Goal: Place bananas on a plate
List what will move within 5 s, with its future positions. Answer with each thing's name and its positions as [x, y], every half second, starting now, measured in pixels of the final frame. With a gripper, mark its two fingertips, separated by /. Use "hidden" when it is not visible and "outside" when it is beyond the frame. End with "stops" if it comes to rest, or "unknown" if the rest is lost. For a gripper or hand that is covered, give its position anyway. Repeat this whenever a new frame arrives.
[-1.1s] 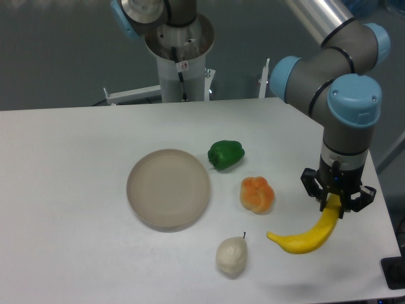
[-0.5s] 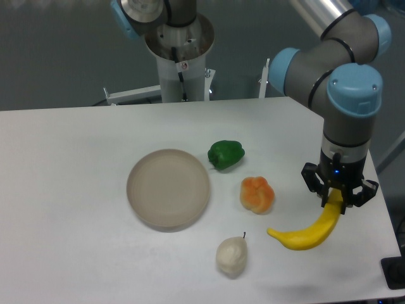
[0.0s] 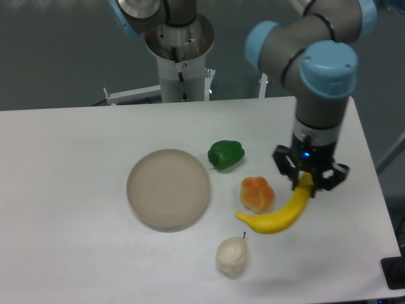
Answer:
yellow banana: [283, 215] [248, 210] [213, 205] [178, 199] [172, 201] [170, 201] [169, 201] [169, 201] [169, 199] [171, 198] [171, 196]
gripper: [310, 195]/[296, 189] [251, 177]/[237, 173] [217, 179]/[205, 176] [201, 177]/[190, 173] [195, 183]/[184, 179] [192, 180]/[182, 175] [191, 181]/[181, 176] [193, 182]/[179, 175] [201, 185]/[175, 174] [226, 187]/[193, 176] [277, 199]/[240, 190]

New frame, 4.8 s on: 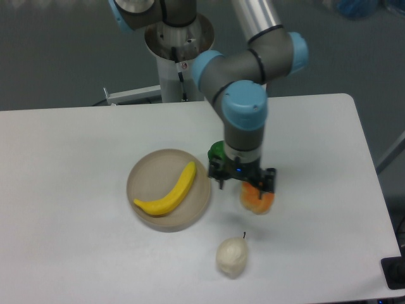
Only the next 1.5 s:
gripper: [258, 194]/[222, 185] [308, 202]/[270, 192] [338, 201]/[300, 186] [347, 203]/[309, 187]

